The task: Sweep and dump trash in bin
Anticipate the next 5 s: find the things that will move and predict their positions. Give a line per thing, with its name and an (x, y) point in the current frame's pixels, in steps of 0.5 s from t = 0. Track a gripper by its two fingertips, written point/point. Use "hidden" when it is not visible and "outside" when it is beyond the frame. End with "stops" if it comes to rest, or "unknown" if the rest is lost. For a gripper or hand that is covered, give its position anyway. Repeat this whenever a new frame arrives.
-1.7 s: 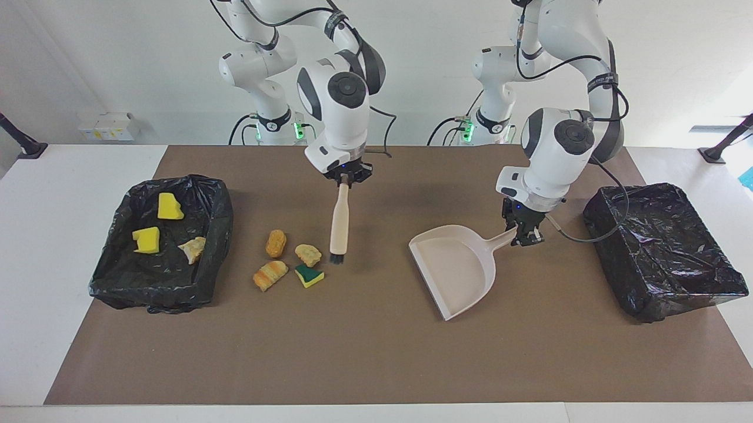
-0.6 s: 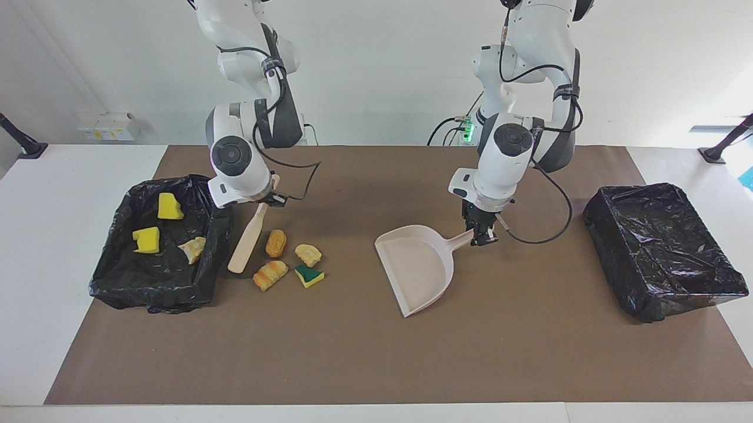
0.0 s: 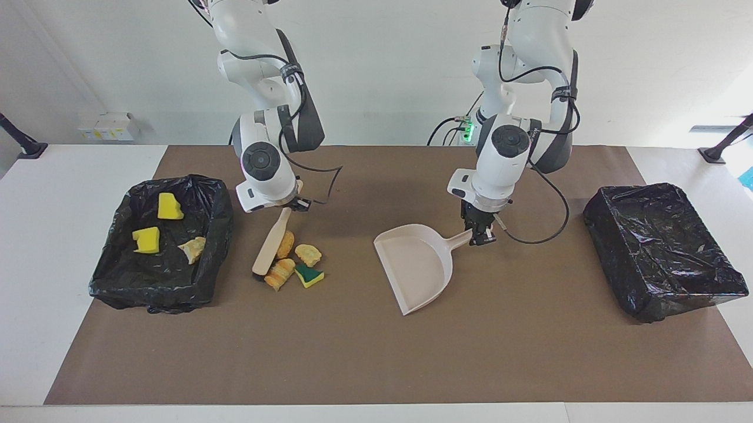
beige hand brush: (274, 239) (293, 244) (312, 244) (337, 244) (364, 242) (387, 236) (393, 226) (361, 228) (291, 238) (317, 223) (378, 203)
beige dustpan: (416, 264) (410, 260) (405, 257) (402, 255) (402, 256) (401, 259) (404, 265) (419, 268) (453, 260) (518, 243) (584, 220)
brown oval bread roll: (285, 243) (301, 246) (321, 249) (345, 251) (368, 252) (389, 251) (403, 247) (417, 246) (449, 240) (511, 225) (575, 204)
small pale bread piece: (308, 254) (318, 255) (337, 259) (362, 260) (387, 259) (404, 260) (412, 265) (426, 268) (460, 261) (528, 246) (596, 224)
striped croissant piece: (280, 274) (297, 275) (317, 278) (345, 280) (368, 279) (380, 281) (389, 286) (405, 289) (438, 281) (507, 263) (577, 238)
green and yellow sponge: (309, 276) (319, 280) (335, 285) (363, 286) (387, 281) (401, 283) (410, 288) (426, 290) (460, 285) (530, 269) (602, 245)
robot's left gripper: (468, 236)/(473, 245) (461, 235)/(466, 244) (454, 232)/(458, 240) (453, 231)/(458, 240) (453, 232)/(457, 240) (452, 237)/(457, 245) (453, 239)/(458, 248) (466, 245)/(471, 253) (508, 238)/(513, 247) (570, 229)/(577, 239) (636, 207)/(644, 217)
robot's right gripper: (287, 205)/(295, 208) (306, 210)/(314, 213) (326, 212)/(334, 214) (343, 213)/(352, 214) (365, 207)/(373, 206) (376, 203)/(384, 201) (386, 194)/(394, 191) (342, 192)/(351, 189) (280, 204)/(290, 203) (290, 192)/(299, 192) (384, 165)/(392, 165)

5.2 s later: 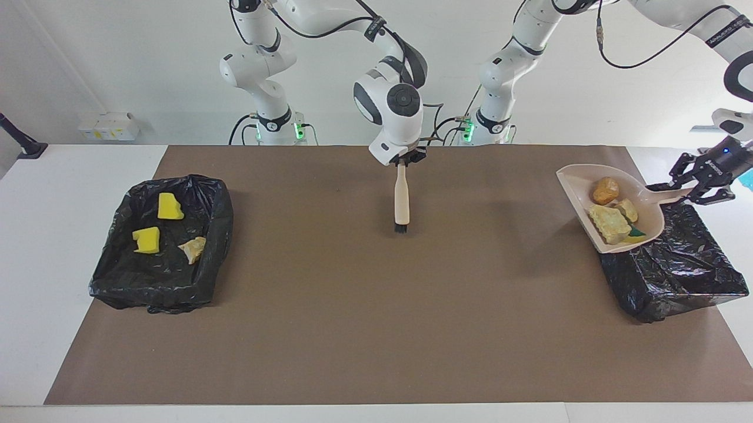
beige dustpan: (614, 206) (666, 194) (696, 215) (707, 222) (716, 214) (724, 207) (704, 201) (627, 213) (584, 236) (555, 256) (501, 280)
brown oval bread roll: (605, 190) (658, 179) (676, 198) (654, 223) (629, 231) stops
small pale bread piece: (626, 210) (681, 194) (701, 210) (679, 230) (649, 247) stops
striped croissant piece: (608, 223) (661, 212) (685, 237) (688, 261) (671, 277) stops
green and yellow sponge: (633, 231) (687, 213) (712, 233) (721, 244) (711, 245) (689, 252) (689, 261) stops
robot's left gripper: (668, 196)/(676, 205) (728, 175)/(737, 184) outside outside outside outside outside (686, 158)/(697, 167) (622, 176)/(635, 182) (566, 193)/(579, 196) (494, 218)/(506, 219)
robot's right gripper: (397, 164)/(405, 165) (385, 156)/(393, 157) (389, 158)/(396, 158) (384, 159)/(399, 158) (369, 161)/(399, 161) (315, 174)/(351, 175) (237, 169)/(276, 172) (197, 163)/(236, 167) (192, 172)/(232, 174) (180, 171)/(220, 175) (180, 171)/(220, 174)

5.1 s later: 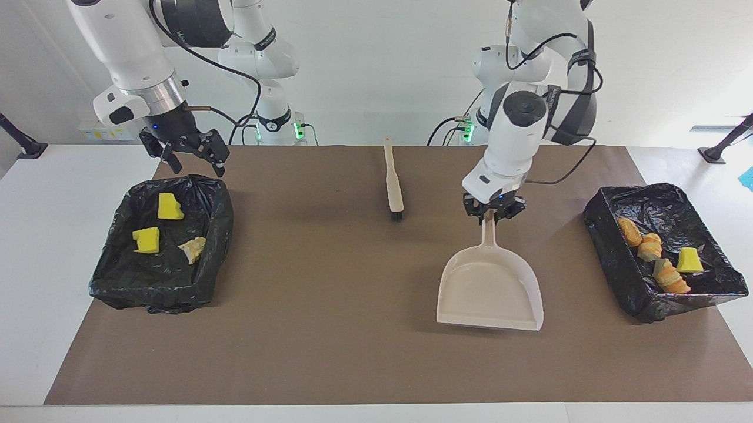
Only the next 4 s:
beige dustpan: (489, 284) (418, 302) (415, 312) stops
robot's left gripper: (476, 225)/(489, 226) (413, 245)/(424, 246) (411, 254)/(433, 253) (439, 246)/(475, 241) (514, 221)/(552, 219) (553, 192)/(593, 192) (564, 181)/(604, 181) (567, 178)/(608, 178) (568, 169)/(609, 169)

